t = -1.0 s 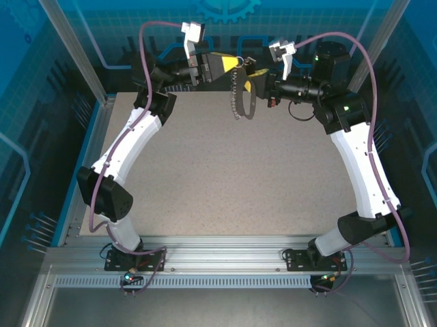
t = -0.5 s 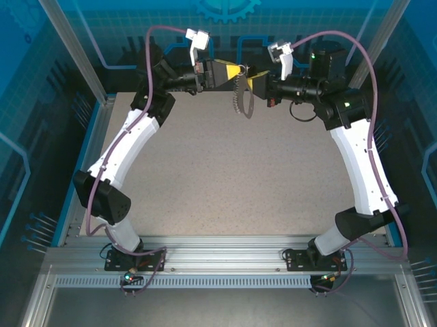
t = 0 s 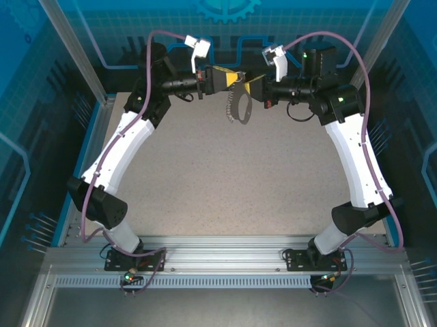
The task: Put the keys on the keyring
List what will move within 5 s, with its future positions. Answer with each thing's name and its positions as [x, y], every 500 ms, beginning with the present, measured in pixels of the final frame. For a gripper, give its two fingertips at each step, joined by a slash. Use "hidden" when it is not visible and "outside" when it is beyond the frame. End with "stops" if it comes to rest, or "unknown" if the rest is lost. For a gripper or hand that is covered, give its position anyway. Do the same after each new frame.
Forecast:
gray metal keyring plate with rings: [239, 101] [239, 100] [240, 99] [238, 99] [236, 102] [236, 104] [235, 106] [234, 108] [227, 117] [220, 125] [224, 142]
key with black tag: [247, 76] [246, 78] [247, 77] [243, 74] [244, 81] [243, 85] [241, 88] [240, 92] [231, 99] hidden hidden
robot's left gripper: [236, 76]/[236, 76] [234, 74]/[235, 74] [235, 75]/[235, 75] [234, 76]/[234, 76] [233, 77]/[233, 77] [232, 76]/[232, 76] [232, 79]/[232, 80] [229, 90]/[234, 93] [207, 83]/[216, 86] [198, 84]/[207, 86] [197, 94]/[206, 95]
robot's right gripper: [246, 87]/[246, 87] [245, 95]/[245, 95] [246, 87]/[246, 87] [242, 86]/[242, 86] [245, 95]/[245, 95] [239, 84]/[239, 84] [241, 87]/[241, 87] [242, 101]/[242, 101] [233, 108]/[234, 108] [224, 117]/[224, 117] [238, 162]/[238, 162]

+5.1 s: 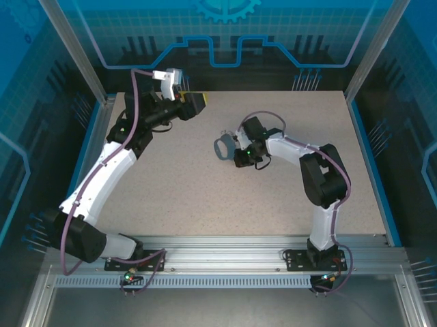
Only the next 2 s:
robot's left gripper: [197, 95]/[206, 96] [195, 101]/[206, 102] [165, 115]/[187, 118] [140, 146]/[165, 146] [140, 158]/[163, 157]
robot's right gripper: [237, 165]/[237, 165] [232, 185]/[247, 182] [265, 133]/[287, 135] [295, 147]/[320, 150] [286, 155]/[308, 154]

